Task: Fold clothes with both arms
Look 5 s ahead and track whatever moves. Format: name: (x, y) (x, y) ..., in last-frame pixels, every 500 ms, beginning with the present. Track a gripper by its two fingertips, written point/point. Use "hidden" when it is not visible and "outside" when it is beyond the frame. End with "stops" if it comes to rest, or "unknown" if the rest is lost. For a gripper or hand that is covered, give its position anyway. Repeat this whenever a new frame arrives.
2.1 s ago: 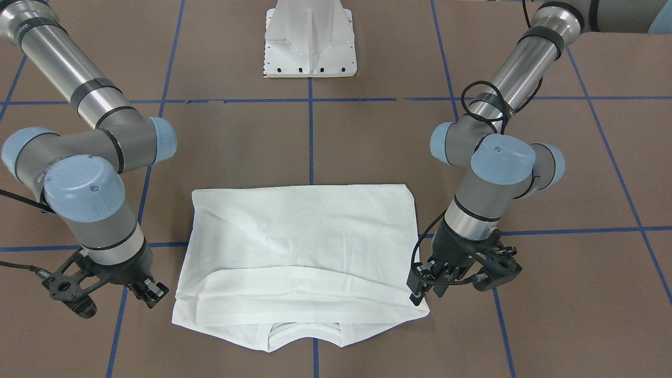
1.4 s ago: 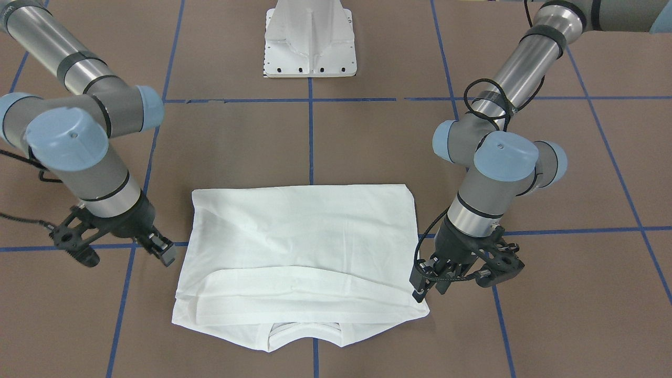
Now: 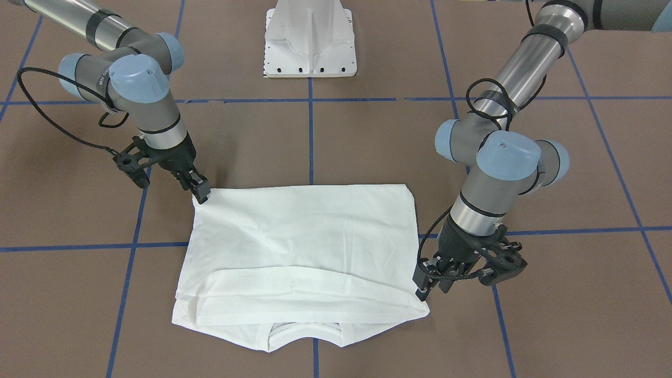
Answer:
white T-shirt: (301, 260) (301, 260) (274, 212) (243, 157) (232, 138) (232, 138) (232, 138) (242, 145) (259, 158) (285, 197) (298, 218)
robot's left gripper: (441, 291)/(420, 298) (440, 291)/(418, 298) (438, 284)/(416, 290) (406, 232)/(386, 234) (364, 159)/(344, 163) (343, 126)/(321, 133) (341, 133)/(322, 139) (339, 145)/(330, 148) (356, 181)/(356, 181) (373, 268)/(372, 268) (374, 295)/(372, 296)
robot's right gripper: (203, 202)/(189, 190) (200, 199)/(198, 197) (197, 128)/(196, 127) (206, 48)/(204, 47) (222, 45)/(205, 34) (200, 105)/(180, 88) (179, 131)/(158, 114) (174, 135)/(153, 118) (173, 140)/(153, 123) (183, 139)/(162, 123) (225, 139)/(200, 125)

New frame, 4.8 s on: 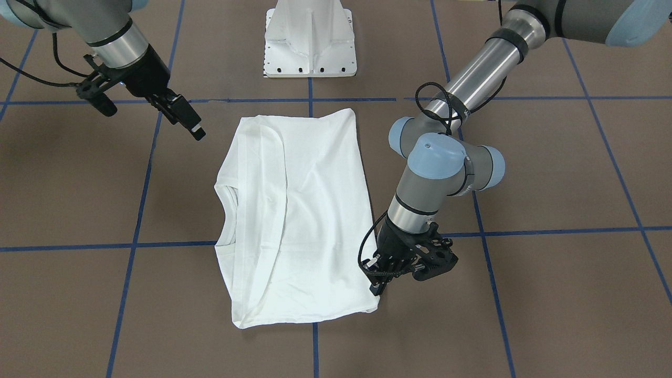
robot's left gripper: (375, 293)/(374, 293) (388, 280)/(369, 285) (410, 262)/(390, 266) (415, 256)/(395, 259) (417, 255)/(397, 258) (416, 255)/(396, 257) (417, 254)/(397, 257) (416, 253)/(396, 256) (418, 250)/(398, 253) (418, 245)/(398, 248) (417, 244)/(396, 247)
robot's right gripper: (201, 138)/(178, 123) (248, 134)/(221, 123) (281, 128)/(252, 120) (295, 138)/(264, 133) (290, 142)/(259, 138) (278, 120)/(248, 117) (264, 101)/(235, 98) (260, 101)/(234, 95) (260, 115)/(242, 103) (263, 128)/(247, 115) (266, 136)/(250, 122)

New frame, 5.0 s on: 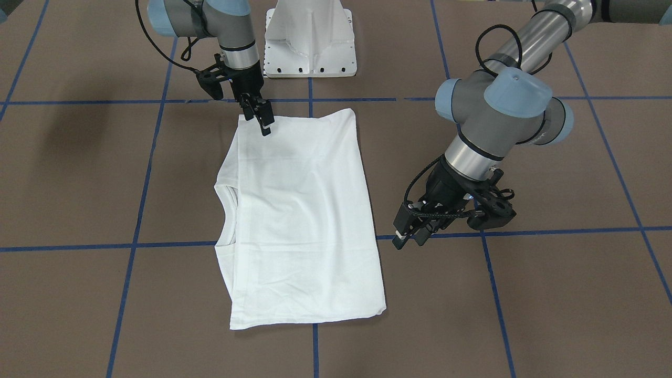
robot's left gripper: (417, 244)/(396, 247) (416, 244)/(396, 247) (416, 244)/(396, 247) (416, 244)/(396, 247) (418, 244)/(397, 247) (418, 242)/(398, 246) (396, 205)/(377, 209) (372, 151)/(356, 154) (357, 125)/(342, 129) (353, 118)/(340, 121) (351, 118)/(342, 121)
robot's right gripper: (266, 135)/(250, 121) (263, 129)/(248, 114) (261, 128)/(246, 111) (265, 131)/(250, 115) (260, 129)/(254, 123) (257, 126)/(256, 125) (257, 123)/(256, 122) stops

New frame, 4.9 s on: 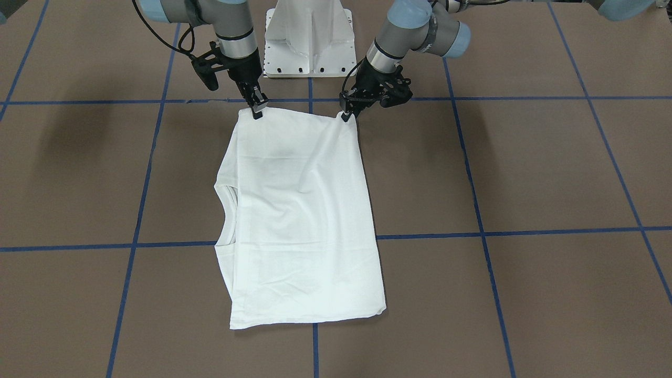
white T-shirt: (298, 217) (294, 198) (290, 179) (286, 160) (285, 175) (285, 192) (285, 209) (281, 216) (278, 221) (274, 226) (273, 227)
robot's left gripper: (351, 118)/(342, 121) (347, 111)/(346, 112) (358, 91)/(357, 92) (349, 74)/(348, 74) (334, 98)/(333, 98) (338, 163)/(337, 163) (346, 222)/(345, 222) (387, 277)/(366, 285) (408, 275)/(386, 280) (491, 256)/(466, 252) (617, 234)/(588, 223)
robot's right gripper: (258, 118)/(257, 117) (256, 117)/(255, 116) (250, 90)/(249, 89) (249, 62)/(248, 61) (238, 87)/(237, 86) (235, 153)/(234, 152) (234, 216)/(233, 215) (211, 285)/(200, 275) (143, 319)/(109, 298) (12, 310)/outside outside

